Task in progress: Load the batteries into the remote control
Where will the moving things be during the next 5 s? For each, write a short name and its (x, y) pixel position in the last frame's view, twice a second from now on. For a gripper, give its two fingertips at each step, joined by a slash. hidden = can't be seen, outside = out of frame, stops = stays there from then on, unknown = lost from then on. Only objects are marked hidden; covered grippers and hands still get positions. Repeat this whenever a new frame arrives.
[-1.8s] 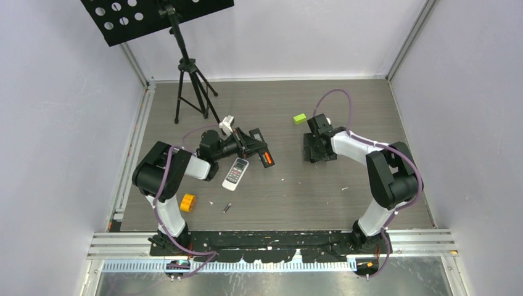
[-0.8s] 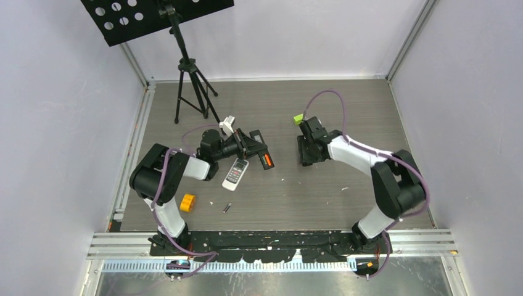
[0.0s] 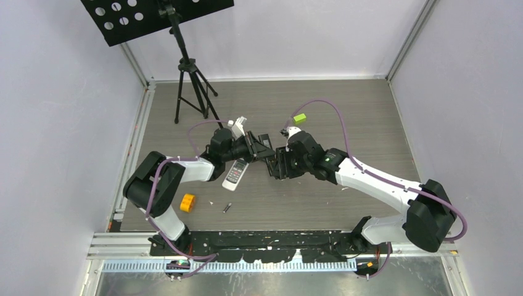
black remote control: (269, 155) (268, 155) (267, 154) (266, 154) (267, 155) (270, 157) (272, 157) (270, 153) (269, 146) (269, 139) (269, 138)
robot's left gripper: (273, 153)/(274, 152) (274, 153)/(275, 151) (272, 152)/(274, 151) (272, 152)/(274, 151) (273, 154)/(274, 153) (274, 154)/(275, 153) (276, 155)/(277, 153) (275, 151)/(276, 149) (274, 143)/(275, 141) (275, 136)/(275, 134) (274, 134)/(274, 132)
robot's right gripper: (275, 173)/(284, 171) (272, 171)/(281, 169) (270, 170)/(279, 168) (270, 169)/(279, 168) (271, 170)/(280, 169) (270, 169)/(281, 167) (267, 168)/(284, 166) (276, 163)/(292, 168) (274, 156)/(278, 160) (273, 147)/(274, 150) (269, 145)/(269, 147)

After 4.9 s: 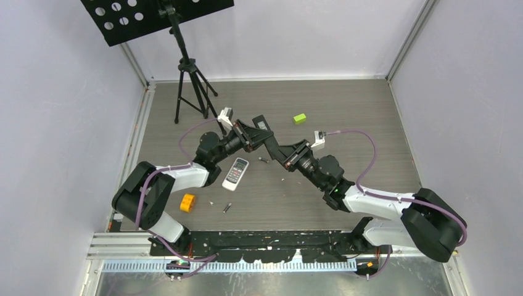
black remote control: (267, 137) (276, 140) (279, 146) (277, 147) (289, 142) (322, 147) (338, 155) (339, 159) (339, 159) hidden hidden
white remote control: (235, 174) (235, 174) (235, 174) (235, 174) (235, 174) (235, 174) (235, 174) (234, 174) (235, 175) (251, 163) (261, 151)
robot's left gripper: (274, 135)/(274, 133) (281, 131)/(281, 131) (287, 144)/(287, 144) (285, 146)/(286, 146) (270, 140)/(281, 144) (229, 154)/(252, 154) (218, 173)/(241, 174) (219, 174)/(242, 175) (224, 174)/(238, 175) (245, 165)/(257, 166) (262, 146)/(270, 142)
robot's right gripper: (269, 146)/(270, 148) (274, 142)/(275, 143) (282, 152)/(288, 148) (275, 155)/(276, 154) (280, 153)/(281, 153) (328, 147)/(331, 147) (345, 161)/(348, 161) (334, 164)/(343, 163) (319, 152)/(331, 154) (285, 160)/(295, 164) (265, 153)/(271, 155)

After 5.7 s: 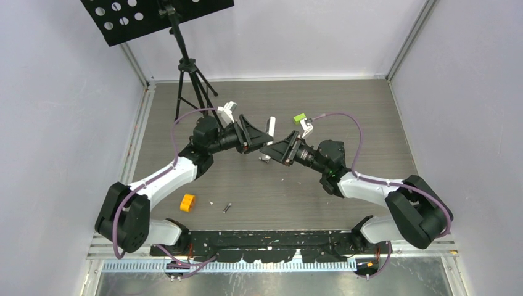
white remote control: (270, 137) (252, 149) (258, 154) (256, 152) (251, 142) (254, 137) (256, 136) (256, 135) (252, 137) (250, 139) (246, 141)
white battery cover: hidden hidden hidden (260, 164) (260, 155) (264, 151) (267, 149) (267, 149) (262, 150) (260, 152) (257, 153)
robot's left gripper: (268, 144)/(273, 138) (252, 145)/(266, 140) (254, 154)/(263, 150) (260, 155)/(263, 154) (251, 137)/(253, 137) (255, 131)/(256, 130) (256, 130)/(256, 129) (256, 129)/(257, 128) (251, 132)/(252, 131) (249, 134)/(250, 133) (244, 137)/(246, 136)
robot's right gripper: (260, 150)/(263, 152) (249, 168)/(259, 165) (256, 171)/(268, 165) (256, 173)/(271, 165) (265, 159)/(278, 158) (261, 144)/(264, 146) (265, 144)/(265, 144) (267, 143)/(268, 144) (264, 143)/(266, 147) (263, 147)/(264, 149) (260, 149)/(261, 151)

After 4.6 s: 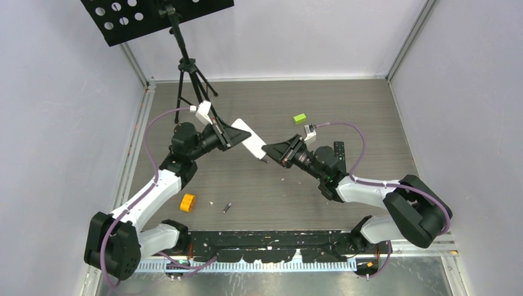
white remote control: (250, 139) (245, 141) (243, 144) (246, 144) (248, 144) (250, 144) (252, 143) (252, 146) (250, 152) (240, 154) (202, 144)
white battery cover: (260, 152) (257, 153) (262, 153) (281, 170) (291, 178) (291, 179) (292, 179) (292, 179) (292, 179) (292, 179) hidden
robot's left gripper: (248, 134)/(250, 133) (243, 137)/(246, 137) (241, 140)/(244, 139) (244, 142)/(247, 142) (247, 140)/(249, 141) (252, 140)/(253, 140) (255, 136)/(255, 137) (253, 142)/(253, 143) (253, 150)/(254, 152) (251, 155)/(251, 156) (207, 142)/(211, 142)
robot's right gripper: (262, 147)/(263, 149) (260, 149)/(260, 149) (267, 147)/(267, 148) (292, 165)/(292, 165) (293, 174)/(298, 177) (290, 160)/(299, 164) (265, 162)/(267, 158) (262, 153)/(263, 152) (264, 159)/(265, 158) (262, 159)/(271, 154) (257, 175)/(270, 177)

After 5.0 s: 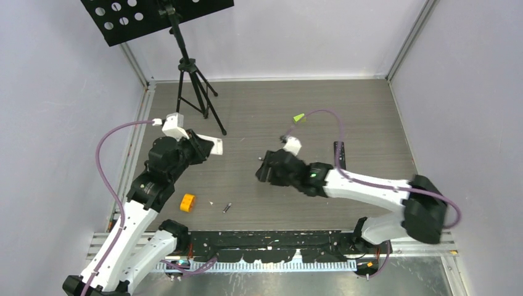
white remote control: (203, 144) (192, 148) (180, 151) (188, 152) (211, 151) (219, 152) (222, 154) (225, 153) (241, 145) (244, 136) (244, 130)
small dark battery: (227, 208) hidden hidden hidden hidden hidden (291, 208) (289, 208) hidden hidden hidden
robot's left gripper: (208, 142)/(212, 142) (183, 147)/(187, 145) (182, 152)/(186, 150) (182, 152)/(186, 150) (216, 150)/(219, 150) (224, 151)/(227, 150) (227, 152)/(230, 152) (229, 152)/(232, 152) (244, 143)/(246, 143) (246, 131)/(247, 130) (248, 127)/(248, 125)
robot's right gripper: (257, 174)/(271, 176) (221, 195)/(233, 197) (228, 204)/(233, 205) (231, 204)/(232, 204) (277, 189)/(277, 189) (294, 198)/(295, 198) (287, 203)/(295, 202) (289, 203)/(289, 203) (285, 153)/(286, 153) (266, 124)/(267, 124) (262, 124)/(263, 124)

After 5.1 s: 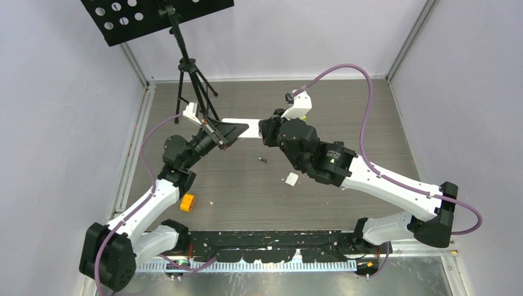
white remote control: (244, 128) (246, 126) (245, 125) (245, 119) (245, 114) stops
robot's left gripper: (248, 126)/(248, 125) (250, 124)/(249, 122) (250, 122)/(249, 121) (248, 116)/(248, 115) (247, 110)/(246, 109) stops
robot's right gripper: (262, 123)/(262, 123) (258, 124)/(264, 124) (253, 122)/(266, 123) (255, 121)/(272, 123) (261, 125)/(276, 136) (261, 105)/(267, 121) (260, 96)/(264, 112) (256, 102)/(259, 110) (255, 102)/(258, 109) (263, 103)/(267, 111) (258, 110)/(261, 113)

